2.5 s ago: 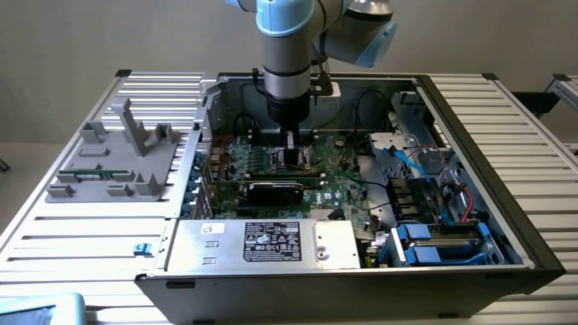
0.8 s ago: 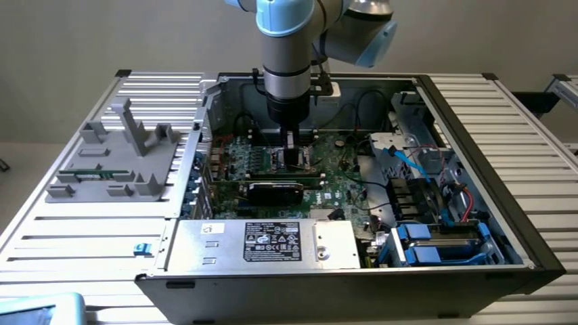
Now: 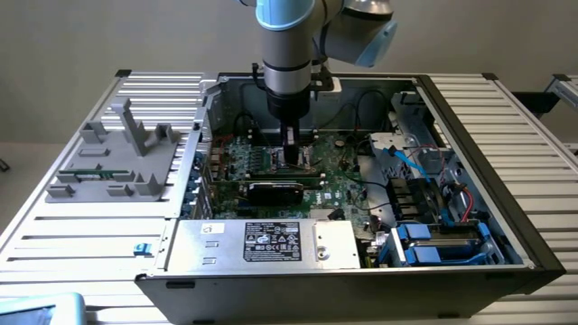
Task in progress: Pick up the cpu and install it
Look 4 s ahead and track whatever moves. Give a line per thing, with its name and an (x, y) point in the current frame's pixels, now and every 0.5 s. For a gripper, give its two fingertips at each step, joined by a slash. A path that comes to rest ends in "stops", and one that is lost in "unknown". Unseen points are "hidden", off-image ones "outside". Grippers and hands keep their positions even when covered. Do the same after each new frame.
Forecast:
gripper: (291, 164)/(290, 145) (291, 158)/(290, 139) (292, 150)/(290, 131) (292, 142)/(291, 122) (293, 134)/(291, 115) stops

